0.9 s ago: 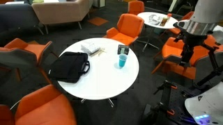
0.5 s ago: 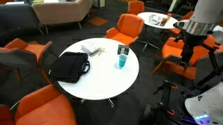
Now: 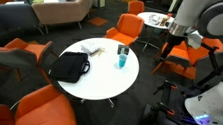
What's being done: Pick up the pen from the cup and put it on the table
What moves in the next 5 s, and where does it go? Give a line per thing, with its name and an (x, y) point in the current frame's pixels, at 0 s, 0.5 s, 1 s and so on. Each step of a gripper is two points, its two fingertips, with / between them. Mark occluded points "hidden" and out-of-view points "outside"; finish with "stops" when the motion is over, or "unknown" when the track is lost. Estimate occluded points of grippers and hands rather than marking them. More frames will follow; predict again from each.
blue pen: (122, 60) (122, 60) (122, 60) (122, 60) (122, 60) (122, 60) (122, 60) (122, 59) (122, 58) (122, 56) (121, 55)
gripper: (165, 54)/(161, 61) (148, 47)/(142, 52) (129, 49)/(123, 53) (124, 53)/(120, 56) (125, 56)/(121, 57) (125, 58)/(122, 60) (126, 60)/(123, 62) (125, 60)/(125, 60) (126, 57)/(126, 57) (124, 53)/(124, 53) (120, 58)/(120, 58)

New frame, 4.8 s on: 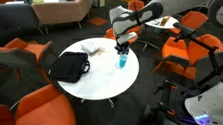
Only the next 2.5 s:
blue pen: (121, 55) hidden hidden hidden (106, 78) (106, 78)
gripper: (123, 54)/(123, 54) (114, 65)/(114, 65) (112, 71)/(112, 71) (109, 72)/(109, 73) (111, 69)/(106, 75) (122, 61)/(114, 69)

